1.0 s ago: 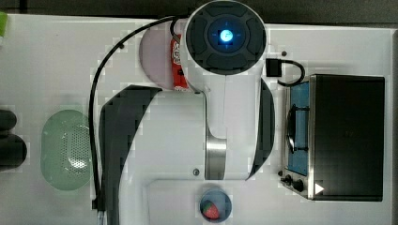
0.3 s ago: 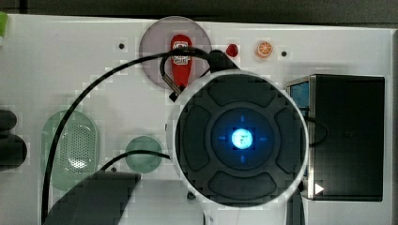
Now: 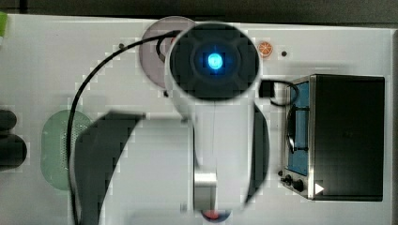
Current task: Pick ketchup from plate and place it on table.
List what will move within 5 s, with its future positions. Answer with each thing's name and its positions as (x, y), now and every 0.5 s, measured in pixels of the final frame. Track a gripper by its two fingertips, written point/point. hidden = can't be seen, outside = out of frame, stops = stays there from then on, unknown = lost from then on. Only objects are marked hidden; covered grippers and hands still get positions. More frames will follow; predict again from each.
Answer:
red ketchup bottle: (181, 61) (181, 61) hidden hidden hidden hidden hidden hidden hidden (230, 37) (232, 64)
gripper: (216, 120)/(184, 91) (212, 110)/(183, 92) (202, 88)/(173, 79) (201, 77)/(174, 73) (199, 67)/(172, 65) (196, 69)/(172, 66) (192, 67)/(175, 65) (194, 69)/(177, 67) (200, 60)/(179, 56) (229, 52)/(204, 43) (247, 94)/(226, 83)

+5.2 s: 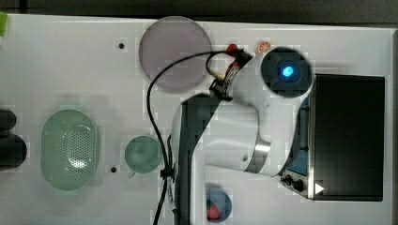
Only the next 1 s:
red ketchup bottle: (234, 83) (216, 121) (215, 126)
gripper: (242, 110)/(222, 99) (227, 133)/(208, 124) (218, 139)/(201, 130)

